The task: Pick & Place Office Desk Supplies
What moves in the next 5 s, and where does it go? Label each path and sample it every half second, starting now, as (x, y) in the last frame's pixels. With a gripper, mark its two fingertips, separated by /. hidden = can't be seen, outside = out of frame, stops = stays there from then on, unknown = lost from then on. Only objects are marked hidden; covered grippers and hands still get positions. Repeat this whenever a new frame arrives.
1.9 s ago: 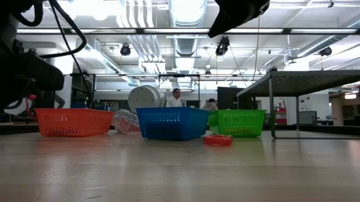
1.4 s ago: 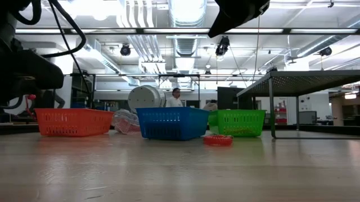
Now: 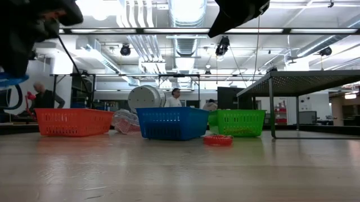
blue coil keychain: (10, 80) (50, 61) (75, 49) hidden hidden hidden hidden hidden hidden hidden hidden
robot's left gripper: (21, 77)/(22, 77) (79, 44)/(79, 44) (93, 61)/(94, 61) (91, 99)/(92, 99) (85, 117)/(87, 116) (86, 116)/(92, 115) (83, 117)/(94, 114) (84, 105)/(95, 102) (127, 59)/(132, 55) (149, 48)/(150, 47) (173, 53)/(171, 48)

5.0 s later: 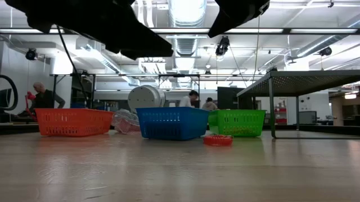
robot's left gripper: (173, 53)/(171, 48) (184, 59)/(184, 56) (213, 79)/(220, 80) (223, 100)/(236, 100) (222, 121)/(235, 124) (218, 134)/(230, 137) (218, 136)/(227, 138) (219, 138)/(226, 139) (223, 124)/(230, 125) (219, 126)/(227, 127) (220, 141)/(227, 143)

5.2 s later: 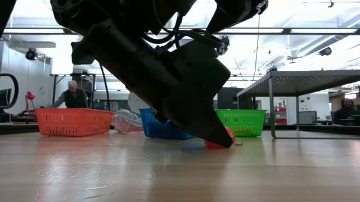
red coil keychain: (220, 138) (220, 137) (220, 136) (216, 135) (206, 124) (195, 115) (185, 97) (172, 78) (143, 67) (112, 64) (88, 76)
robot's left gripper: (218, 146)/(226, 148) (217, 148)/(224, 151) (218, 148)/(220, 148) (217, 142)/(219, 142) (209, 121)/(210, 122) (197, 113)/(198, 113) (186, 99)/(187, 99) (174, 78)/(175, 78) (146, 61)/(147, 61) (112, 58)/(113, 57) (90, 73)/(91, 72)

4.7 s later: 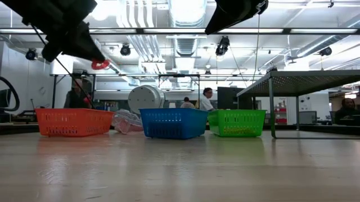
red coil keychain: (101, 64) (80, 84) (78, 99) hidden hidden hidden hidden hidden hidden hidden hidden
robot's left gripper: (104, 60)/(105, 59) (85, 81)/(86, 81) (81, 97)/(82, 97) (82, 110)/(83, 109) (82, 120)/(85, 120) (78, 122)/(83, 122) (76, 123)/(86, 122) (75, 123)/(87, 122) (77, 108)/(89, 107) (102, 82)/(112, 78) (112, 45)/(119, 41)

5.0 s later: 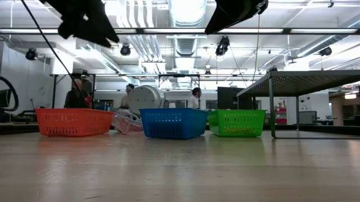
robot's left gripper: (112, 45)/(119, 41) (123, 8)/(125, 1) (128, 3)/outside outside (107, 3)/outside (118, 21)/(116, 14) (118, 22)/(117, 16) (118, 22)/(117, 17) (118, 29)/(116, 25) (117, 37)/(115, 33) (117, 38)/(115, 35)
robot's right gripper: (207, 32)/(215, 30) (207, 32)/(215, 30) (207, 32)/(215, 30) (207, 32)/(215, 30) (207, 32)/(215, 30) (209, 34)/(214, 29) (208, 33)/(214, 29) (208, 39)/(212, 40) (229, 46)/(231, 47) (227, 48)/(228, 49) (226, 43)/(227, 46)

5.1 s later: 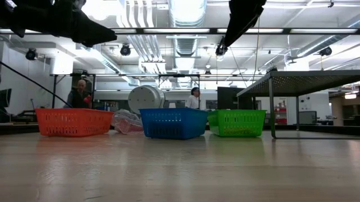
green plastic basket: (237, 123) (237, 123) (237, 123) (237, 123) (237, 123) (237, 123) (237, 123) (236, 123) (233, 120) (227, 105) (215, 75)
robot's left gripper: (117, 38)/(115, 35) (117, 38)/(115, 35) (117, 38)/(115, 35) (116, 42)/(114, 39) (114, 50)/(111, 47) (112, 54)/(109, 52) stops
robot's right gripper: (226, 43)/(227, 46) (228, 45)/(228, 47) (234, 51)/(231, 53) (232, 74)/(228, 76) (234, 90)/(230, 91) (241, 112)/(235, 111) (240, 117)/(234, 116) (236, 116)/(234, 116) (233, 114)/(233, 114) (227, 97)/(227, 97) (211, 69)/(211, 68)

